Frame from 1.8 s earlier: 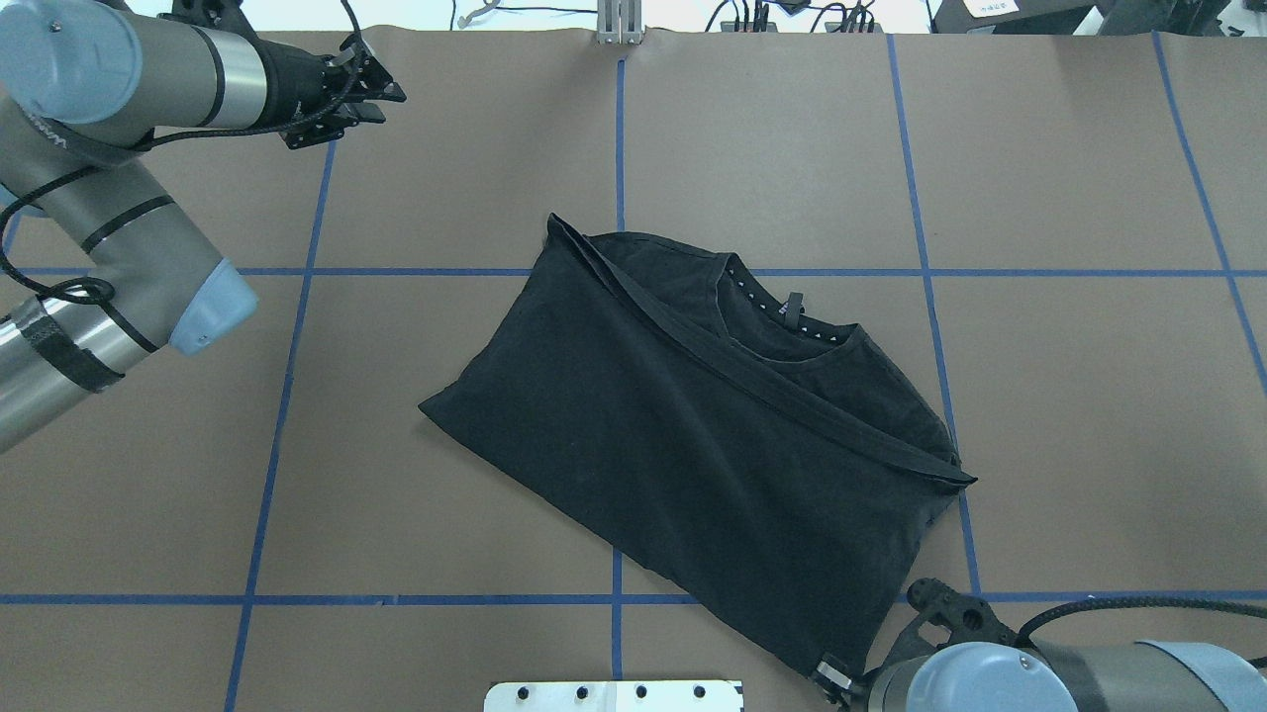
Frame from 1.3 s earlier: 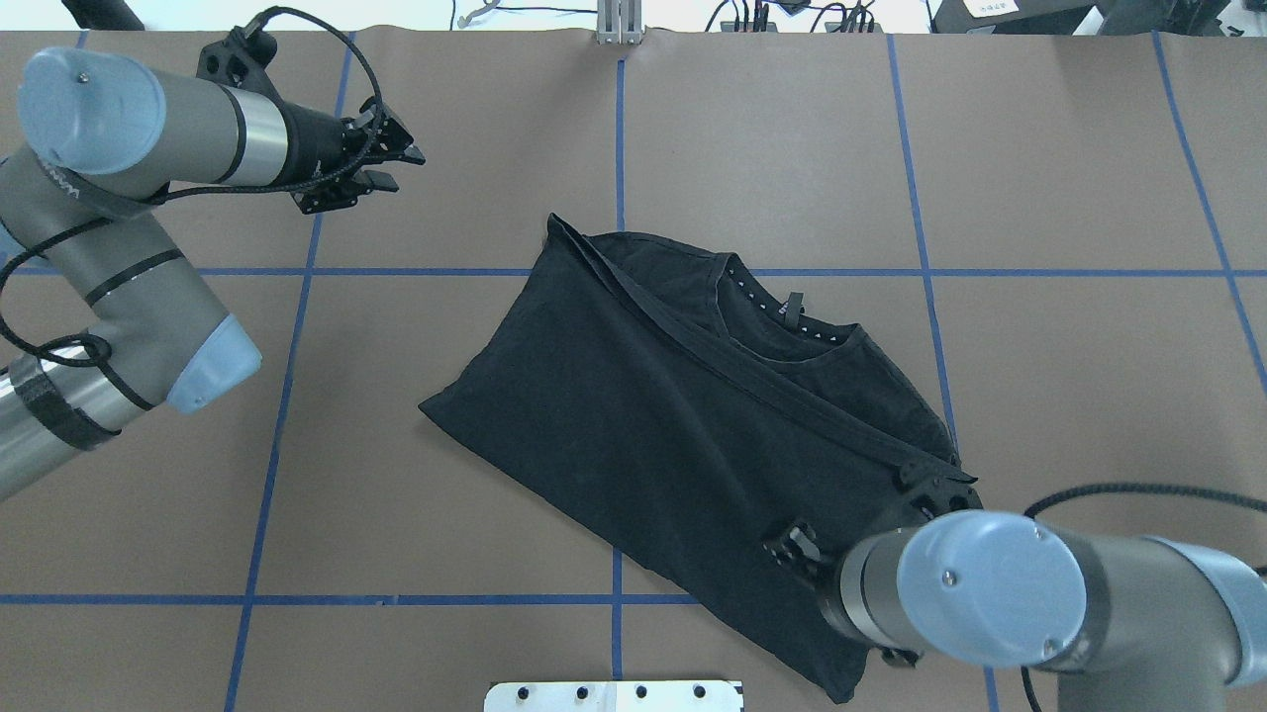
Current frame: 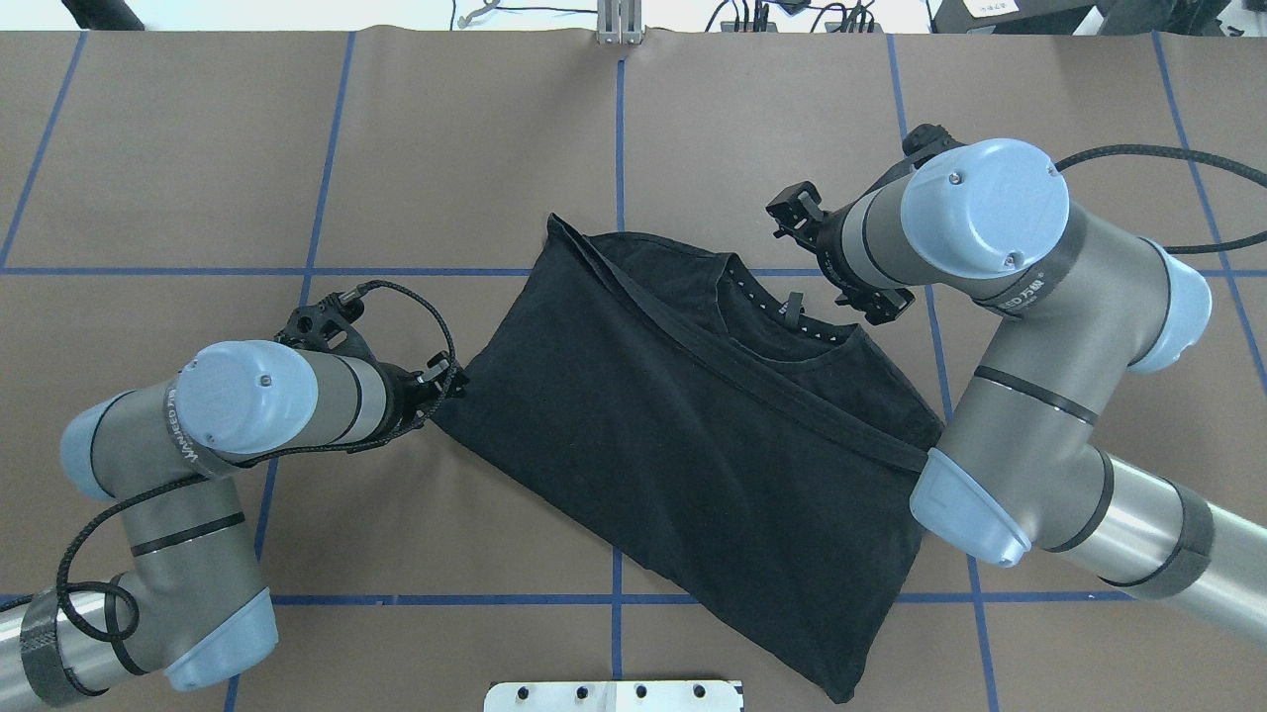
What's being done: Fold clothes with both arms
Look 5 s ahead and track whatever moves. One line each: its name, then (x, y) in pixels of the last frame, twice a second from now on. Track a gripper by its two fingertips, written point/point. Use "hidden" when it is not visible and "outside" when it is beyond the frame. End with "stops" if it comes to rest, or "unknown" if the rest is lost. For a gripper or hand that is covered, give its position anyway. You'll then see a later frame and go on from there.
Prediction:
black t-shirt: (713, 429) (713, 429) (713, 429) (705, 421) (663, 377) (613, 310) stops
robot's left gripper: (419, 417)/(459, 388) (420, 420)/(456, 395) (428, 415)/(454, 396) (436, 370)/(437, 370) (445, 193)/(446, 193) (494, 75)/(495, 75) (485, 68)/(517, 54) (395, 116)/(456, 100) (329, 143)/(393, 134) (309, 156)/(372, 146) (301, 163)/(364, 152)
robot's right gripper: (784, 233)/(840, 294) (787, 235)/(844, 295) (789, 235)/(846, 294) (792, 235)/(848, 294) (792, 233)/(848, 292) (789, 230)/(845, 289) (759, 227)/(814, 284) (698, 284)/(757, 320) (676, 381)/(710, 379) (660, 436)/(688, 420) (688, 470)/(714, 443)

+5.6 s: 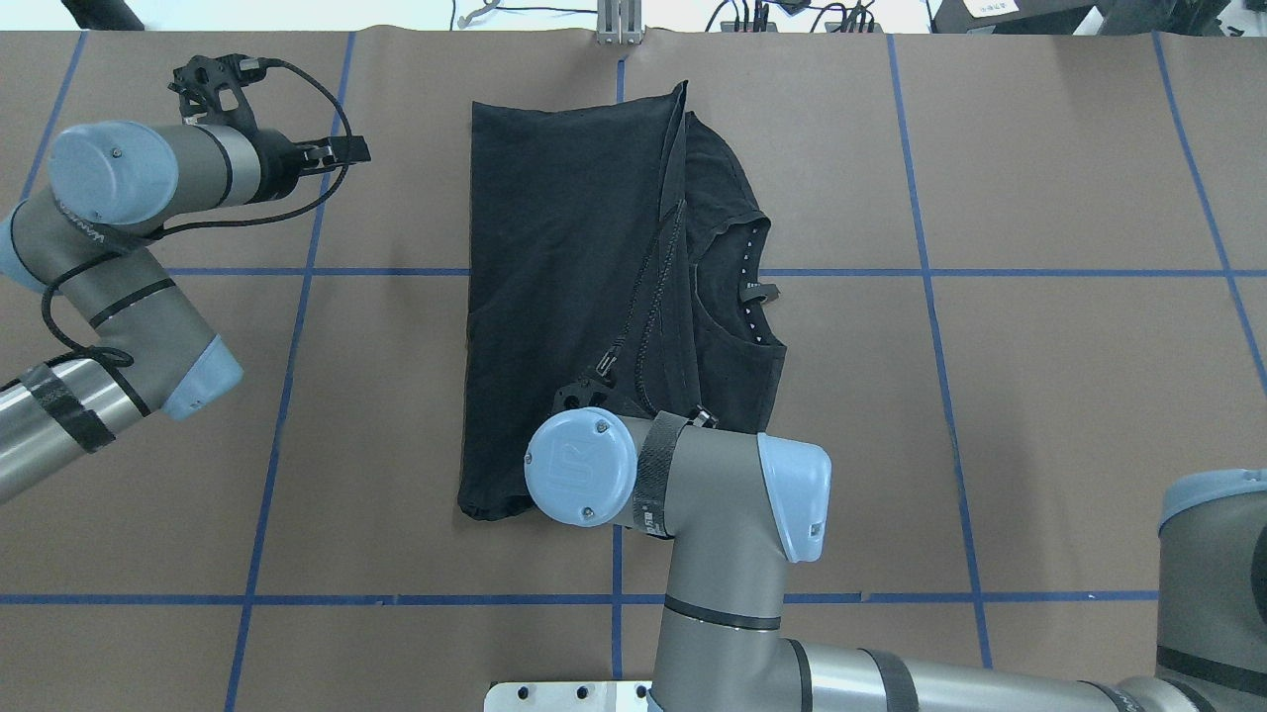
robot's right gripper: (674, 483)/(699, 453) (683, 484)/(701, 462) (687, 491)/(704, 469) (694, 486)/(698, 481) (722, 463)/(723, 462) (762, 491)/(763, 491) (755, 488)/(772, 479) (703, 453)/(768, 454) (728, 442)/(779, 467) (728, 453)/(773, 488) (726, 454)/(768, 495)

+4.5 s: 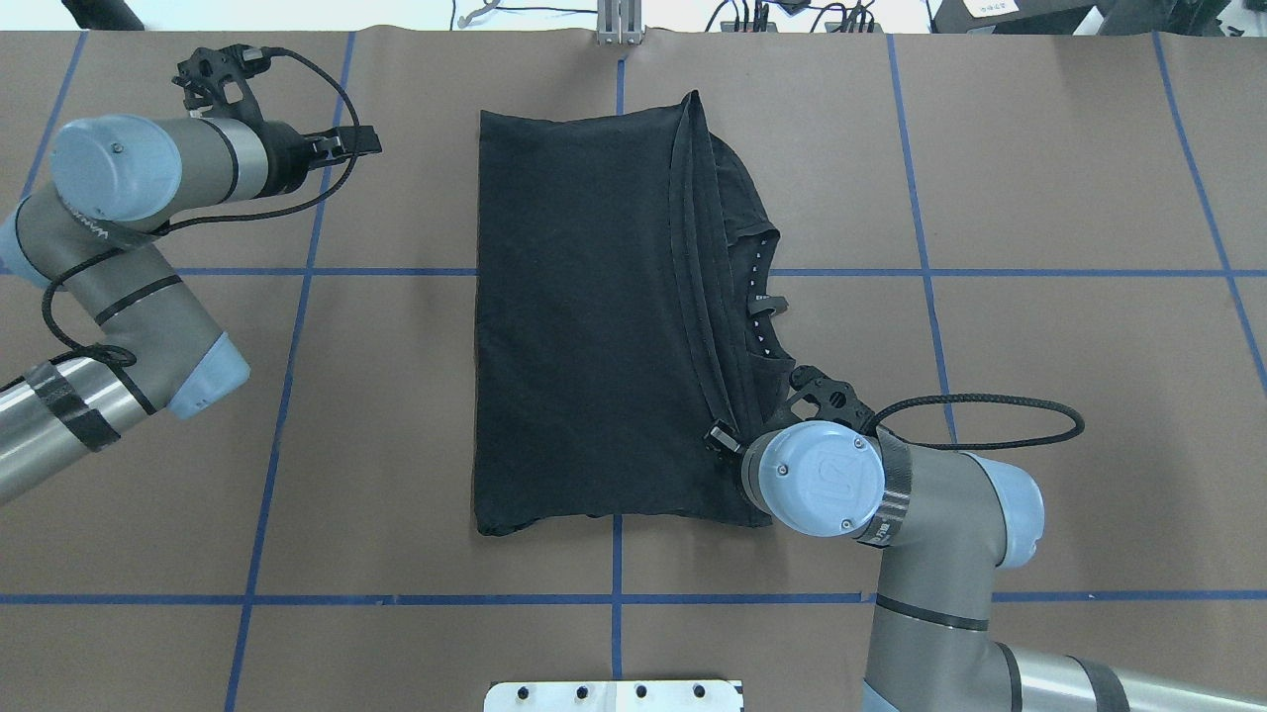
robot's left gripper: (315, 160)/(376, 145) (315, 160)/(377, 144) (317, 157)/(378, 141) (316, 155)/(378, 138) (315, 156)/(376, 139) (315, 155)/(376, 138) (315, 155)/(377, 138) (319, 155)/(379, 136) (382, 212)/(432, 172) (430, 390)/(478, 340) (451, 497)/(501, 447)
robot's right gripper: (728, 453)/(773, 488) (726, 454)/(768, 495) (725, 456)/(766, 501) (722, 445)/(760, 491) (724, 440)/(761, 485) (723, 446)/(752, 481) (732, 461)/(737, 466) (734, 460)/(739, 465) (741, 464)/(745, 469) (746, 473)/(750, 478) (746, 474)/(750, 479)

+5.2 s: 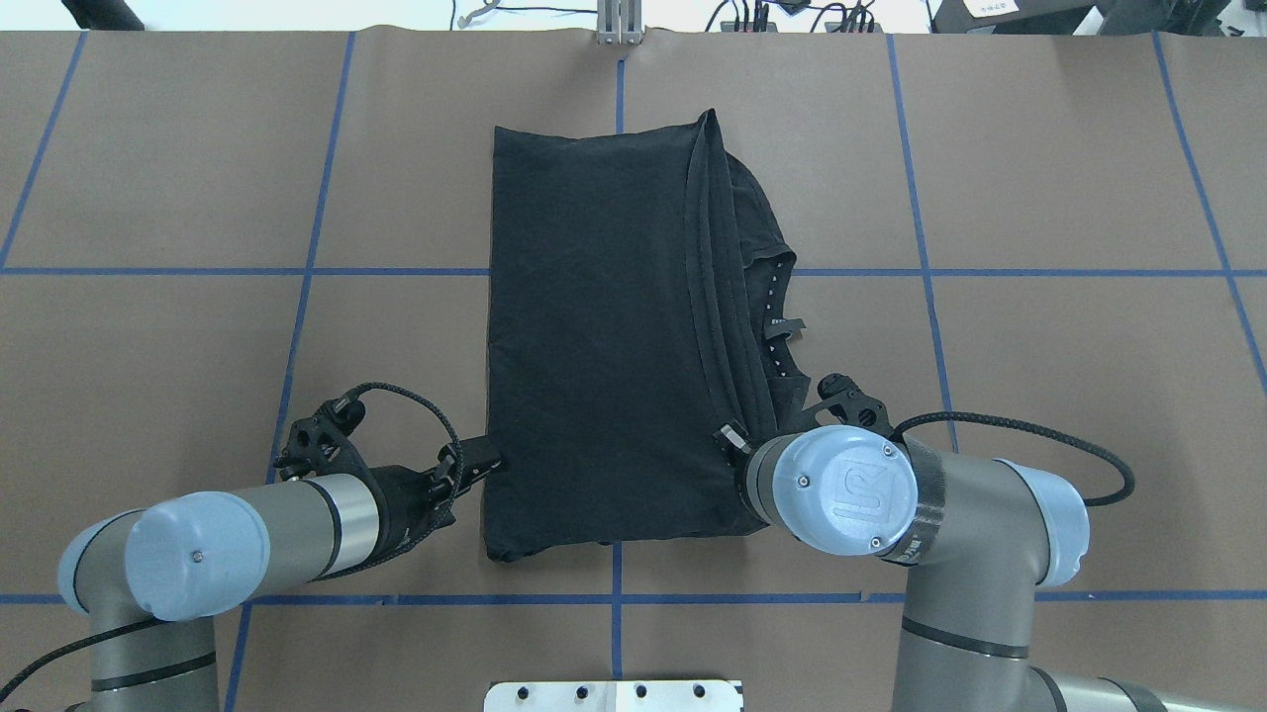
black t-shirt: (631, 340) (631, 340) (631, 340) (631, 340) (631, 340) (631, 340) (632, 359) (637, 417) (641, 362) (641, 338) (638, 330)
robot's left gripper: (453, 509)/(504, 460) (465, 546)/(518, 500) (473, 555)/(523, 513) (480, 549)/(516, 519) (488, 544)/(507, 527) (498, 532)/(499, 531) (485, 540)/(486, 539) (484, 568)/(485, 567) (495, 454)/(496, 453) (483, 322)/(484, 322) (483, 280)/(484, 279)
robot's right gripper: (746, 475)/(750, 479) (744, 476)/(749, 480) (744, 476)/(748, 481) (743, 476)/(747, 481) (741, 476)/(745, 481) (741, 476)/(745, 481) (758, 480)/(762, 485) (770, 530)/(775, 536) (772, 420)/(776, 426) (744, 293)/(747, 298) (713, 251)/(716, 256)

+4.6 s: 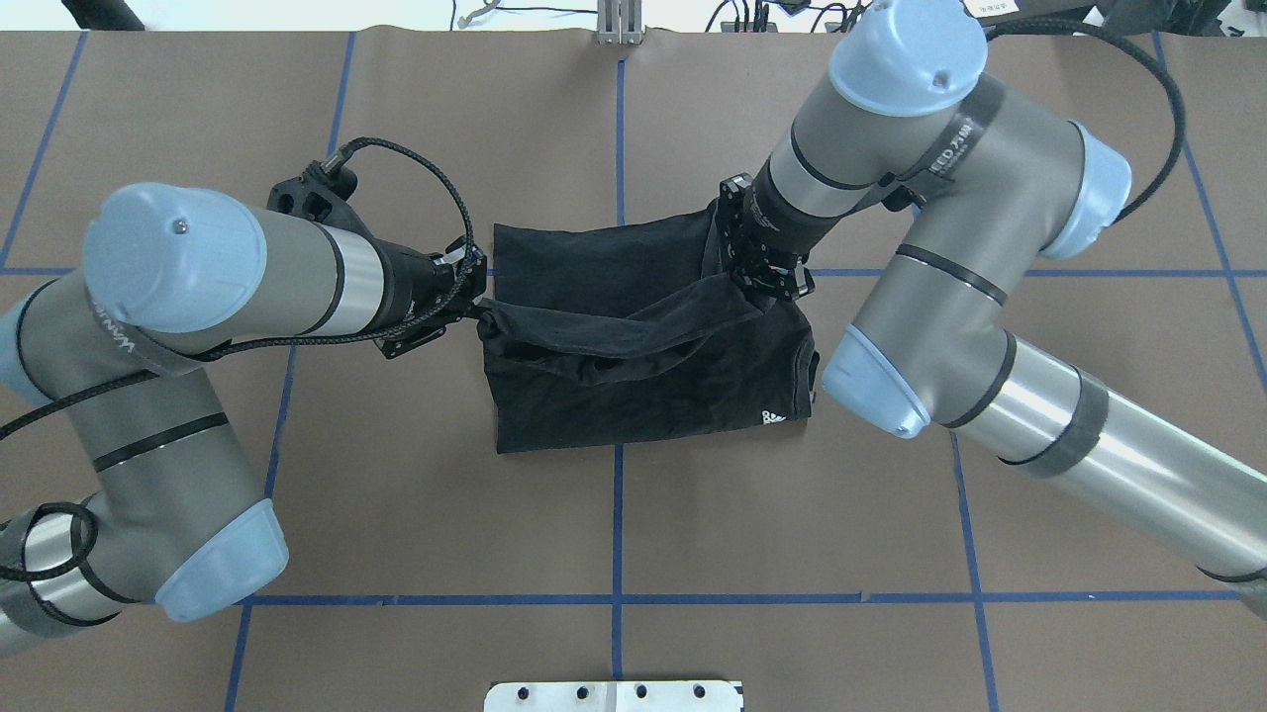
black t-shirt: (641, 332) (636, 329) (637, 318) (637, 309) stops
robot's left gripper: (481, 305)/(482, 305) (486, 263)/(486, 262) (466, 172)/(484, 155) (427, 147)/(477, 100) (398, 146)/(453, 102) (346, 131)/(409, 94) (332, 133)/(396, 96) (325, 139)/(389, 102) (322, 139)/(385, 103) (278, 160)/(349, 141) (129, 199)/(203, 216)
robot's right gripper: (732, 274)/(735, 280) (710, 244)/(713, 249) (704, 198)/(712, 209) (680, 98)/(718, 149) (630, 134)/(677, 187) (596, 256)/(606, 265) (592, 288)/(592, 288) (617, 170)/(617, 170) (643, 111)/(643, 111) (806, 116)/(806, 116) (1071, 144)/(1073, 145)

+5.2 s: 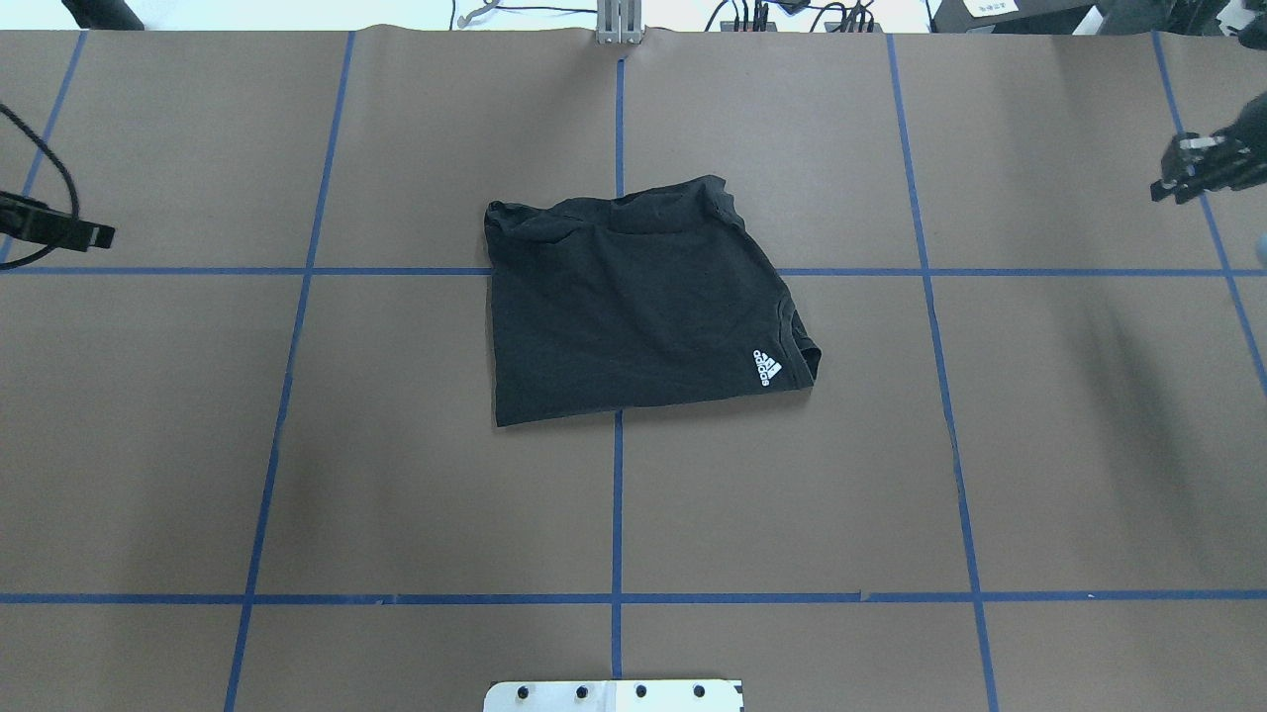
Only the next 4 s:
robot's left gripper: (32, 210)/(105, 238) outside outside outside outside outside outside outside outside
robot's right gripper: (1157, 196)/(1176, 197) (1259, 279)/outside outside outside outside outside stops

